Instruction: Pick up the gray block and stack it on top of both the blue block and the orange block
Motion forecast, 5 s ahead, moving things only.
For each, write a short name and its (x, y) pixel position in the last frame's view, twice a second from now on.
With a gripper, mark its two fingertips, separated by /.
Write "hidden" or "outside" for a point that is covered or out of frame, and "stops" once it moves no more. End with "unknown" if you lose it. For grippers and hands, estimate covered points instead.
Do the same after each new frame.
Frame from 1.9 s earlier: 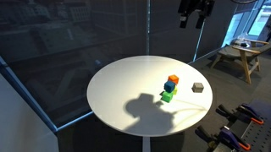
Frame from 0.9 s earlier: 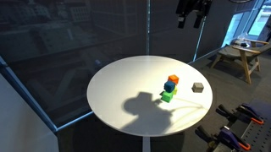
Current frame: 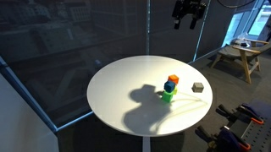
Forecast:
gripper: (192, 30)/(178, 30) (201, 27)/(186, 27) (207, 30)/(192, 31) (205, 39)/(190, 40) (203, 47)/(189, 48) (203, 48)/(189, 49) (203, 48)/(189, 49) (202, 52)/(188, 53) (203, 54)/(189, 55) (203, 59)/(190, 60) (204, 66)/(191, 67)

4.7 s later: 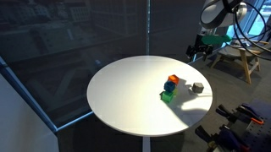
gripper: (203, 61)/(190, 62) (204, 68)/(191, 69) (206, 72)/(193, 74) (205, 75)/(193, 77) (205, 78)/(193, 80) (205, 80)/(193, 82) (206, 82)/(193, 82) (208, 85)/(195, 85) (206, 87)/(196, 87) (204, 87)/(197, 87) (202, 83)/(195, 84)

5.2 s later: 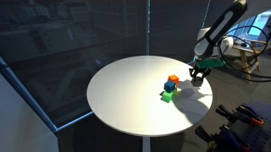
gray block: (197, 81) (197, 76) (196, 72) (193, 72) (189, 72) (185, 72) (180, 73) (177, 75) (175, 76) stops
gripper: (202, 80)/(194, 81) (203, 74)/(195, 75) (202, 70)/(195, 71) (199, 70)/(192, 72) (194, 70)/(187, 72) (189, 69)/(183, 72) (184, 70)/(178, 72) (181, 72)/(174, 75) (180, 73)/(173, 75) (182, 71)/(171, 75) (184, 67)/(173, 71)

